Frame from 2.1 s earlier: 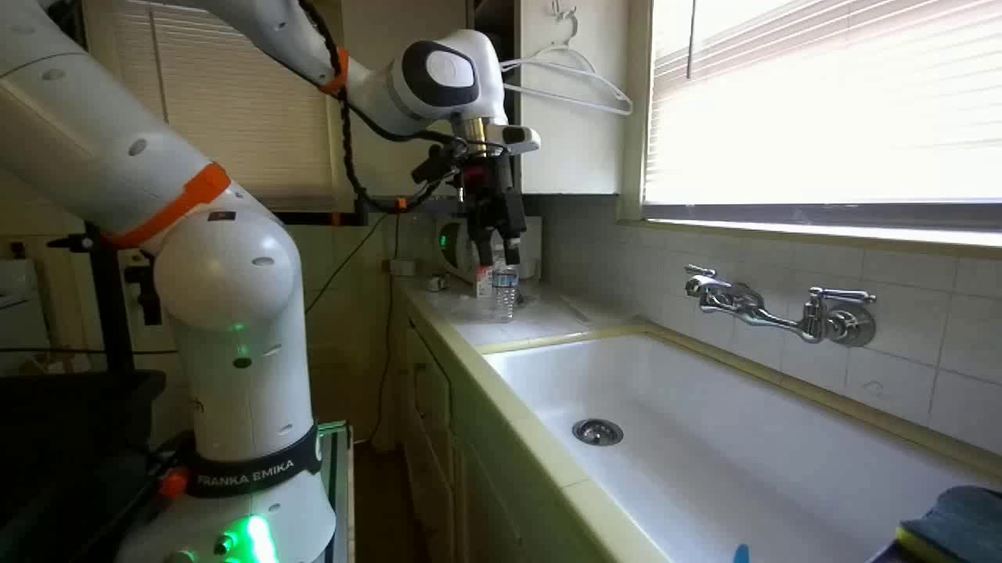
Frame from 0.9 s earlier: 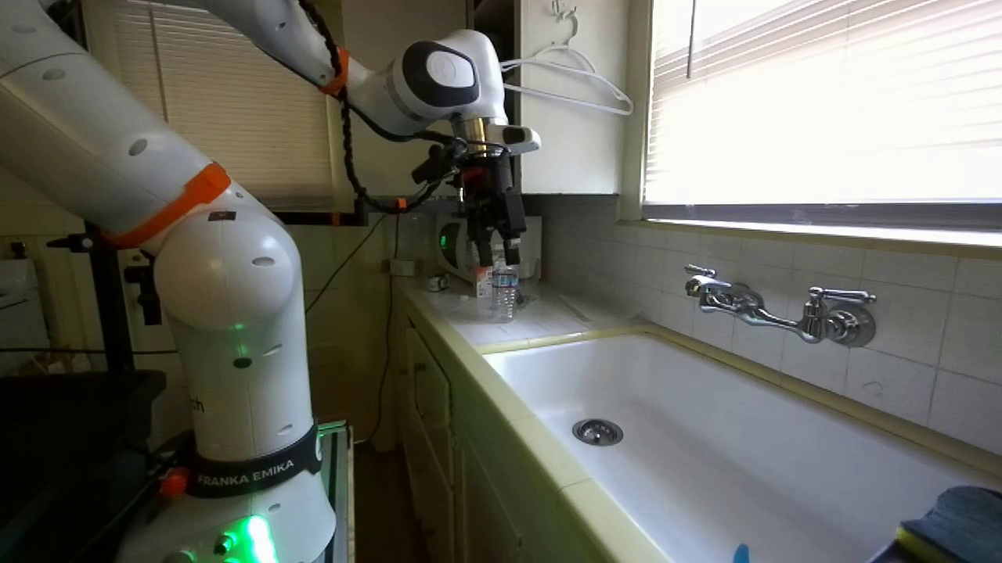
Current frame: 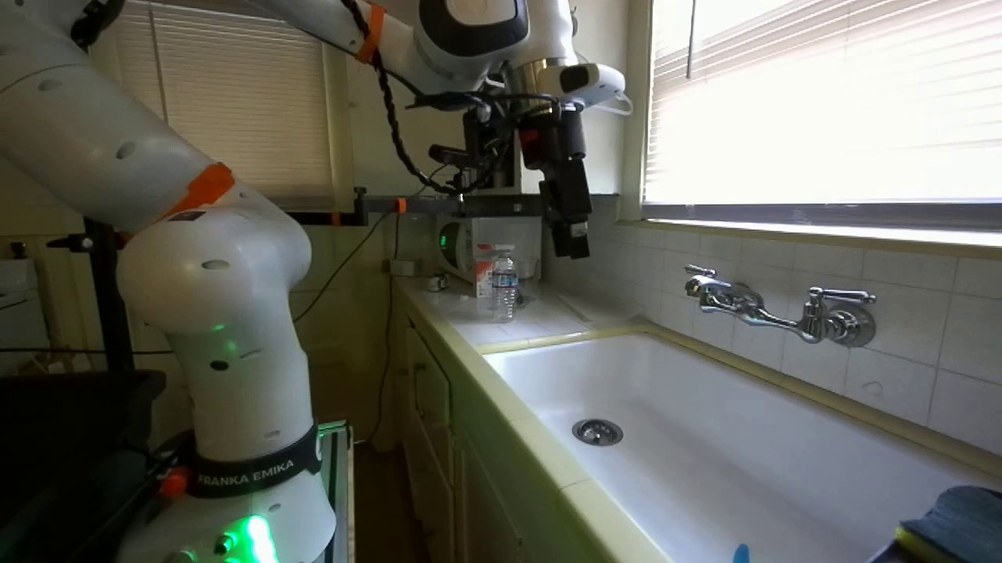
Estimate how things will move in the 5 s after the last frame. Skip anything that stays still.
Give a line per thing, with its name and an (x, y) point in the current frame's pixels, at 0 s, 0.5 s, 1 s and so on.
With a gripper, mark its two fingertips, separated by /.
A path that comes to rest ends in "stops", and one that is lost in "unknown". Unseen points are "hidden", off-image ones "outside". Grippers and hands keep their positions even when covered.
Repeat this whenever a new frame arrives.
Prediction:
gripper: (581, 259)/(565, 258) (637, 243)/(615, 245) (659, 236)/(635, 239) (660, 236)/(635, 239) (736, 216)/(709, 220) (911, 204)/(827, 215) outside/(947, 218) outside outside outside outside

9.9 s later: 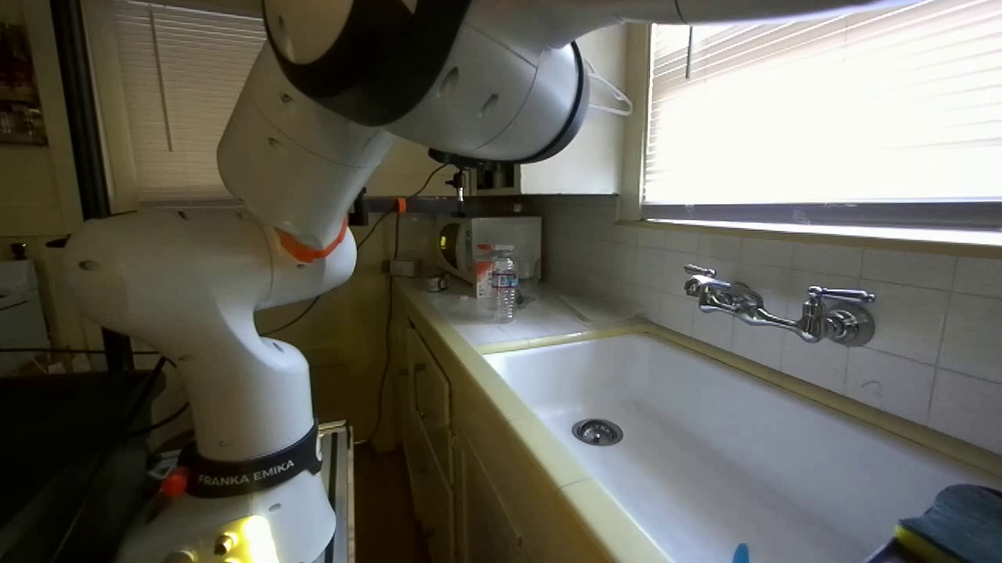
gripper: outside outside outside outside outside outside outside outside outside outside (987, 301)/(978, 300)

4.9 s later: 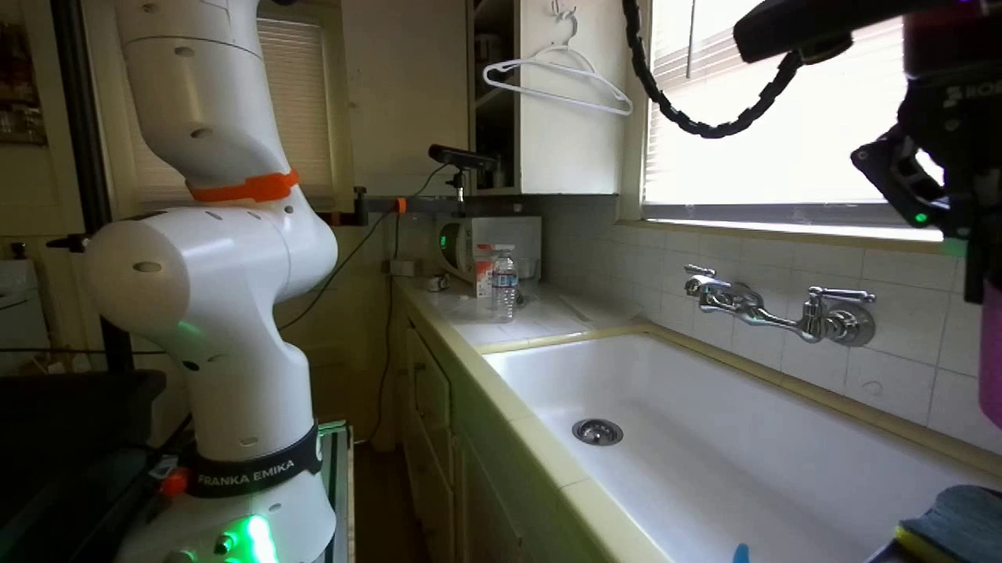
purple plastic cup: (999, 353) (948, 332) (864, 338) (830, 360) (814, 378) (814, 378) (791, 372) (774, 383) (763, 406) (754, 431) (762, 451)
gripper: outside/(997, 304) (891, 294)/(885, 293) (819, 309)/(814, 308) (789, 340)/(785, 339) (777, 356)/(773, 355) (777, 356)/(774, 355) (758, 352)/(755, 351) (744, 363)/(741, 362) (737, 390)/(734, 390) (729, 413)/(726, 413) (737, 439)/(734, 438)

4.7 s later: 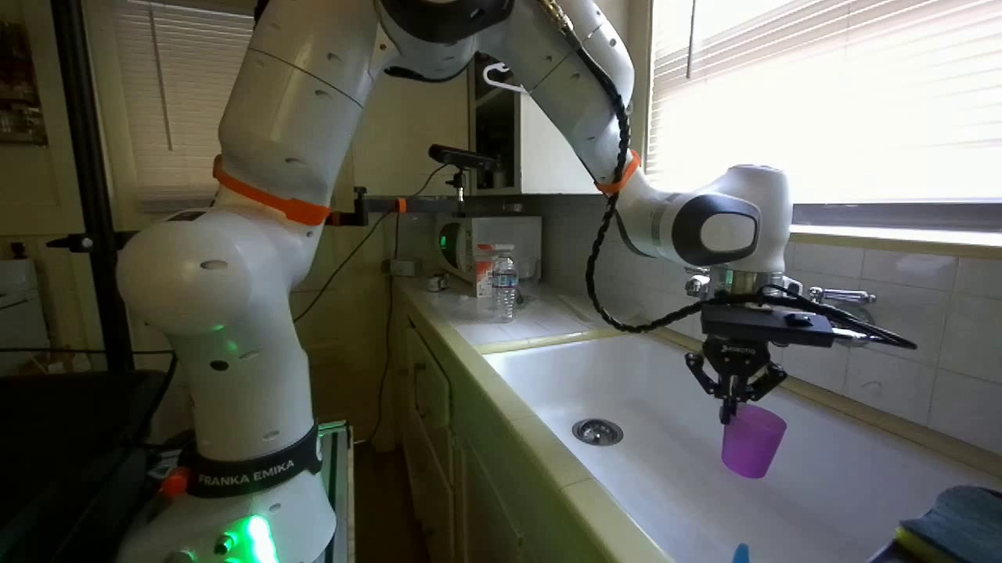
purple plastic cup: (751, 439) (767, 457) (776, 470) (774, 473) (770, 474) (767, 475) (766, 475) (780, 496) (792, 512) (798, 520) (789, 516)
gripper: (728, 422)/(725, 421) (745, 445)/(742, 445) (753, 457)/(750, 457) (751, 459)/(748, 459) (746, 460)/(743, 460) (743, 461)/(741, 460) (741, 461)/(739, 460) (751, 469)/(748, 469) (775, 505)/(772, 504) (772, 501)/(769, 500) (765, 496)/(758, 494)

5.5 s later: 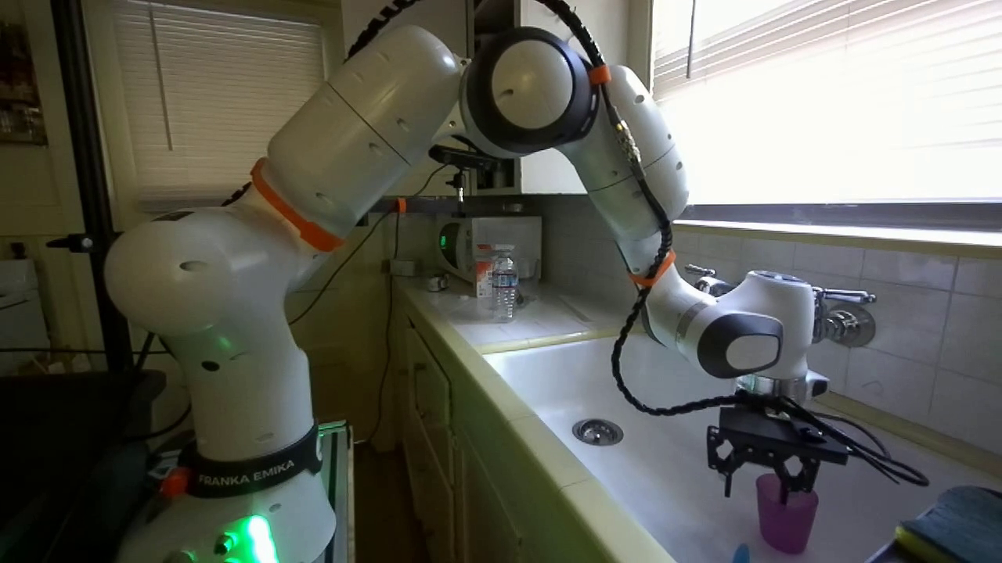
gripper: (777, 507)/(729, 495) (797, 481)/(733, 469) (788, 458)/(724, 446) (771, 441)/(706, 423) (746, 414)/(682, 393) (729, 371)/(668, 353) (718, 348)/(659, 333) (716, 336)/(662, 319) (719, 317)/(671, 300) (734, 305)/(689, 288) (746, 314)/(702, 295)

